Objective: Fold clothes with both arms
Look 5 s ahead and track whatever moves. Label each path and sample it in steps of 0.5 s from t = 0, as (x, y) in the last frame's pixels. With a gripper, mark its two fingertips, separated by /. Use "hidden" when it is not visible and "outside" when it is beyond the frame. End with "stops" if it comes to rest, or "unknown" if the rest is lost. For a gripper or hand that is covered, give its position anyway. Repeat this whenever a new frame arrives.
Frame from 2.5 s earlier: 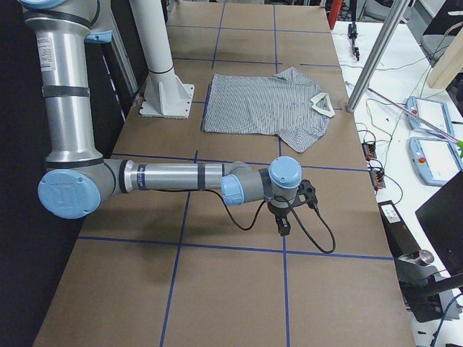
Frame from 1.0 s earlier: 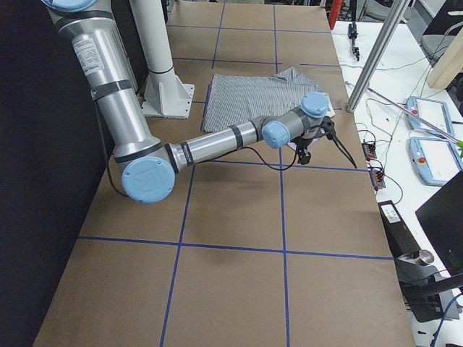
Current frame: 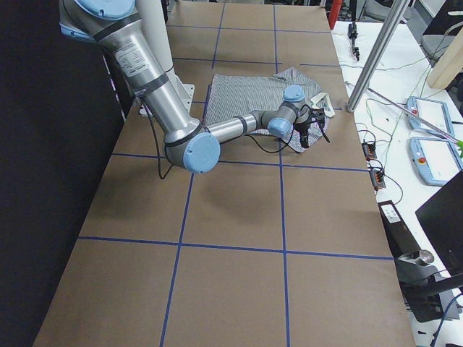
robot's left gripper: outside outside outside outside outside outside (284, 11)/(282, 15) (293, 40)/(294, 46) (294, 58)/(295, 64) (291, 65)/(292, 70) (291, 67)/(291, 72)
robot's right gripper: (306, 136)/(307, 148) (303, 144)/(303, 155) (301, 150)/(301, 156) (302, 145)/(302, 145) (300, 118)/(300, 118) (304, 113)/(304, 114) (306, 112)/(306, 116) (308, 105)/(309, 119) (307, 109)/(309, 124) stops

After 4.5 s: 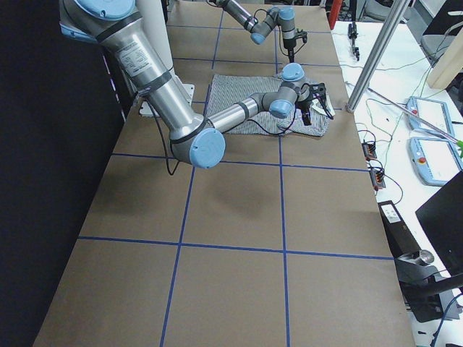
robot's left gripper: (291, 65)/(292, 70) (291, 67)/(291, 72) (291, 68)/(291, 72) (290, 68)/(290, 72) (291, 70)/(291, 70) (295, 69)/(295, 69) (295, 78)/(295, 78) (296, 84)/(296, 84) (287, 73)/(290, 76) (279, 65)/(281, 68) (278, 65)/(280, 68)
robot's right gripper: (308, 109)/(309, 125) (308, 111)/(309, 127) (308, 113)/(309, 129) (307, 113)/(309, 129) (307, 113)/(309, 129) (307, 114)/(309, 129) (306, 114)/(307, 129) (303, 112)/(305, 128) (292, 108)/(293, 124) (256, 108)/(254, 124) (224, 114)/(218, 127)

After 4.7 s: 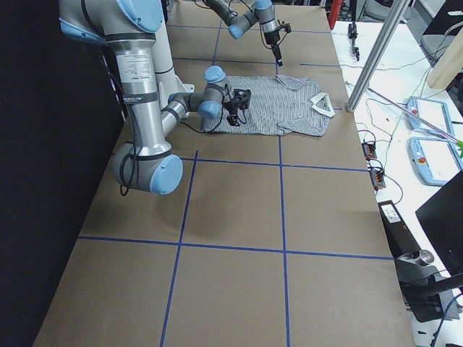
robot's left gripper: (279, 65)/(280, 68) (278, 65)/(280, 68) (278, 65)/(280, 68) (278, 66)/(280, 69) (278, 66)/(280, 69) (278, 66)/(280, 69) (278, 66)/(279, 69) (277, 66)/(279, 69) (267, 67)/(270, 70) (238, 64)/(240, 67) (221, 70)/(223, 74)
robot's right gripper: (243, 111)/(239, 126) (219, 116)/(213, 128) (213, 121)/(208, 131) (212, 124)/(208, 131) (210, 126)/(207, 132) (210, 126)/(206, 132) (208, 129)/(206, 132) (207, 131)/(207, 131) (207, 123)/(207, 123) stops

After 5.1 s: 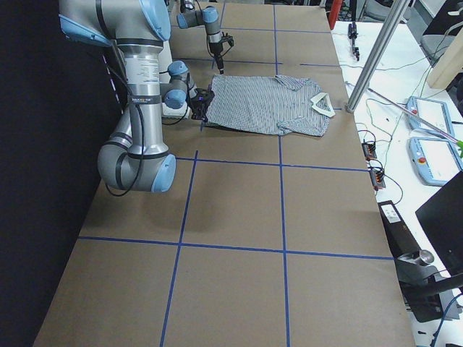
striped polo shirt: (267, 106) (267, 106) (267, 106) (267, 105) (267, 104) (269, 104) (271, 105) (275, 105) (278, 105) stops
robot's left gripper: (220, 71)/(222, 75) (218, 73)/(220, 78) (214, 75)/(215, 79) (214, 77)/(214, 78) (209, 70)/(209, 70) (198, 63)/(198, 63) (235, 63)/(235, 64) (276, 63)/(276, 64) (290, 64)/(290, 64) (292, 67)/(292, 69) (292, 67)/(293, 70)
robot's right gripper: (206, 121)/(206, 122) (206, 121)/(206, 121) (206, 121)/(206, 121) (206, 120)/(206, 120) (203, 116)/(203, 116) (190, 111)/(190, 111) (227, 101)/(227, 101) (271, 113)/(271, 113) (291, 121)/(291, 122) (294, 126)/(294, 126) (294, 130)/(294, 132)

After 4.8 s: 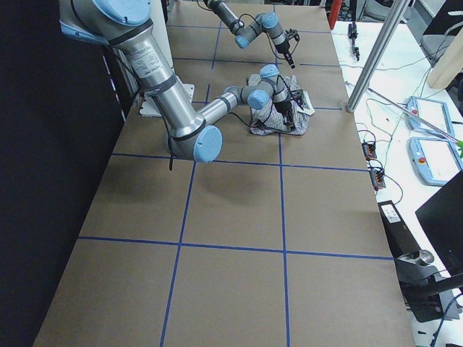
robot's right gripper: (294, 129)/(293, 129) (297, 128)/(296, 133) (283, 112)/(282, 119) (259, 111)/(258, 119) (258, 116)/(257, 124) (258, 123)/(257, 129) (257, 128)/(257, 128) (250, 128)/(250, 128) (240, 125)/(240, 125) (243, 115)/(243, 119) (245, 116)/(244, 126)

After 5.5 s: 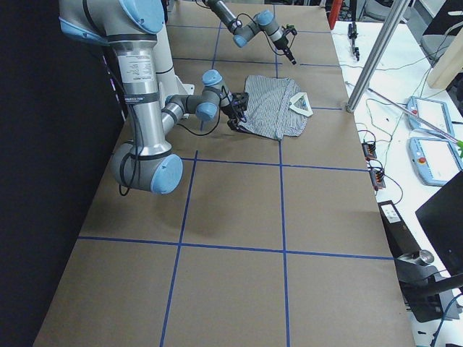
striped polo shirt: (273, 106) (273, 106) (273, 106) (271, 108) (263, 111) (255, 114) (245, 117) (232, 119) (221, 121) stops
robot's left gripper: (293, 63)/(294, 66) (293, 63)/(295, 66) (293, 63)/(295, 66) (293, 63)/(295, 66) (293, 63)/(294, 66) (293, 63)/(294, 66) (293, 63)/(295, 66) (286, 61)/(287, 63) (256, 66)/(257, 66) (237, 83)/(238, 84) (234, 88)/(234, 89)
robot's right gripper: (242, 118)/(240, 130) (237, 119)/(236, 130) (238, 122)/(237, 131) (240, 123)/(239, 131) (241, 125)/(241, 126) (224, 125)/(224, 125) (190, 116)/(189, 117) (178, 114)/(177, 121) (206, 94)/(203, 110) (234, 96)/(232, 112) (237, 97)/(235, 113)

